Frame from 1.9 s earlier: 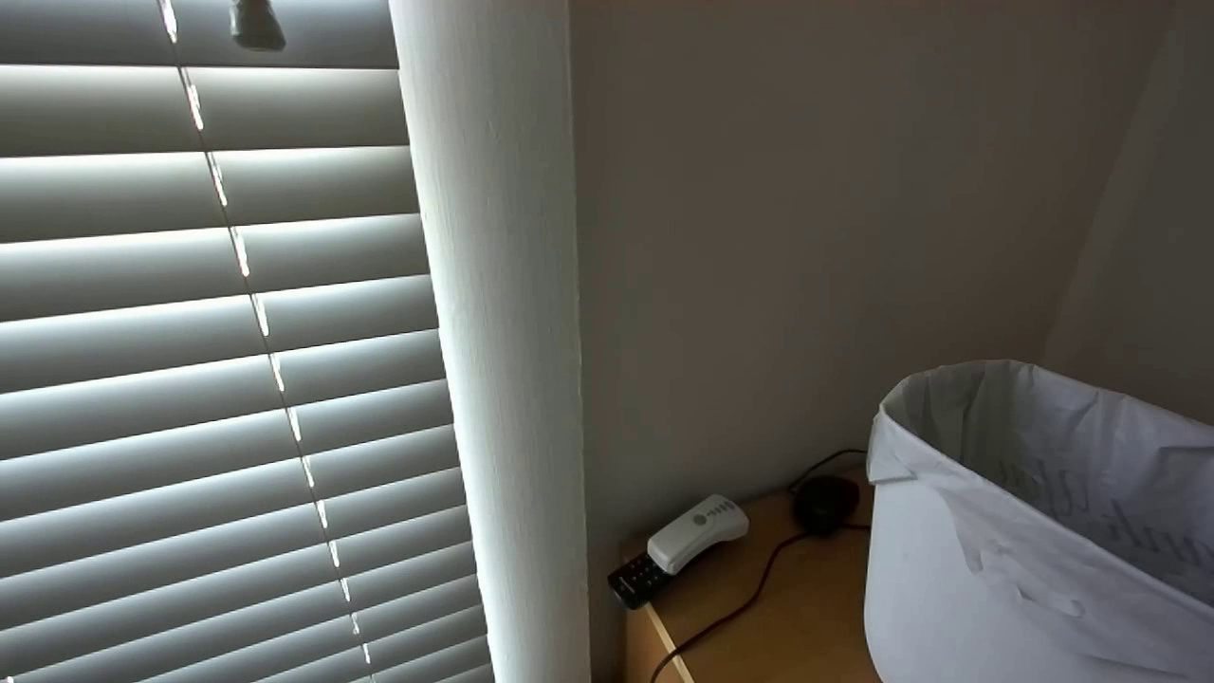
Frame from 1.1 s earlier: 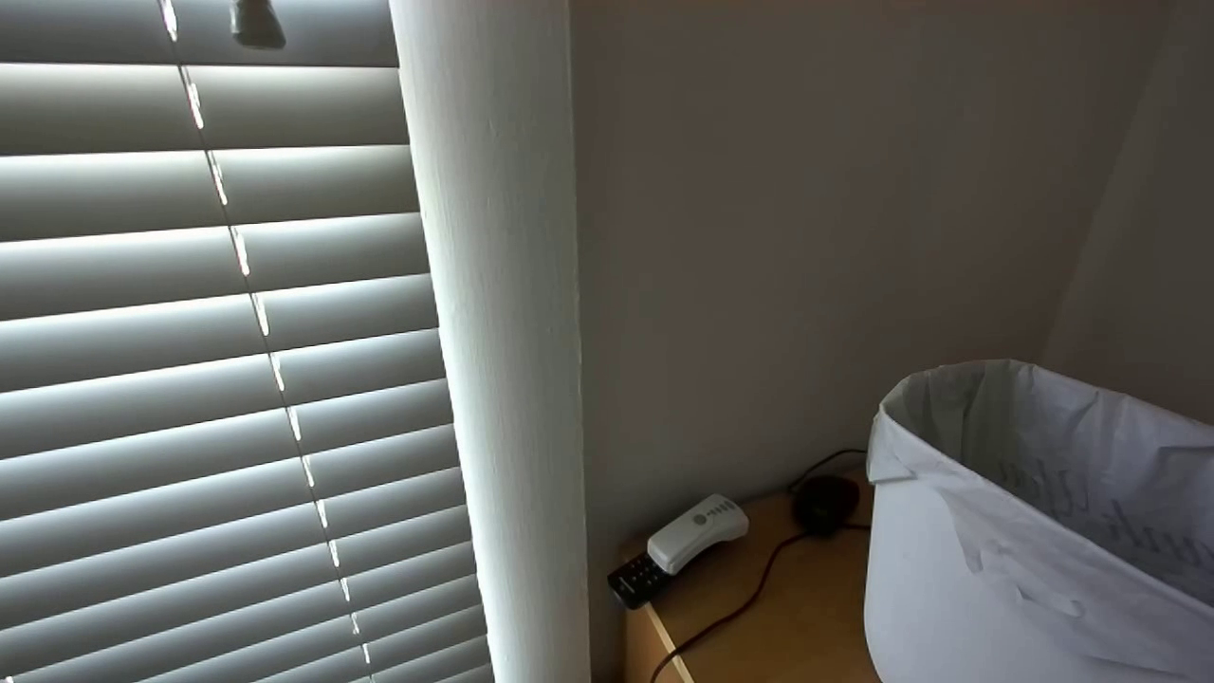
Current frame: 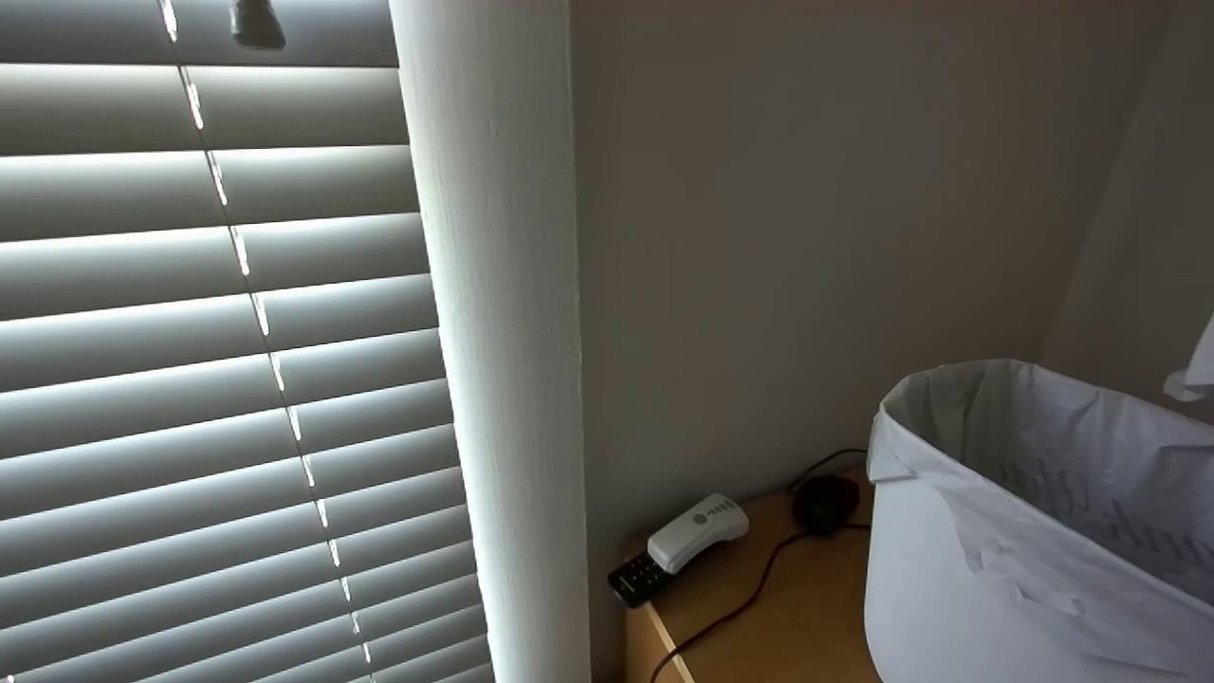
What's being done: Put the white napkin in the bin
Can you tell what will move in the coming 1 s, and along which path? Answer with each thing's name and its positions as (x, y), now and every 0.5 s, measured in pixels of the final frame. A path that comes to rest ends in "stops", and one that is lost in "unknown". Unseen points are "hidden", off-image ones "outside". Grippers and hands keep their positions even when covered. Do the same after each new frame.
white napkin: (1199, 366) (1143, 428) (1087, 489)

